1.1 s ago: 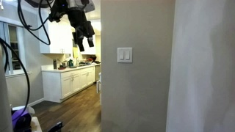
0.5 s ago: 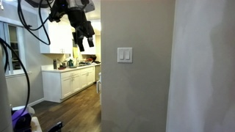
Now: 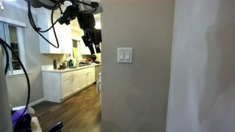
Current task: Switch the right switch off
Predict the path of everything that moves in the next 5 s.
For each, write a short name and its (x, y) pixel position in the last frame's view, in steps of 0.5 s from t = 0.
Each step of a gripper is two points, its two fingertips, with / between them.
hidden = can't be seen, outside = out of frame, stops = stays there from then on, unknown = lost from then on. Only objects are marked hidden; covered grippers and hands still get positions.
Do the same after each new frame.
black robot gripper: (93, 54)/(98, 52) (109, 57)/(112, 56) (119, 59)/(121, 58) (122, 60)/(124, 59) (125, 60)/(126, 60) (127, 61)/(128, 61) (128, 61)/(130, 61) (129, 59)/(130, 59) (126, 58)/(127, 58) stops

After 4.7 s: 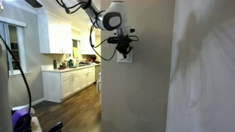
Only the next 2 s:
black robot gripper: (124, 58)/(126, 58) (126, 60)/(127, 59) (126, 60)/(127, 59) (128, 60)/(129, 60) (127, 60)/(131, 60)

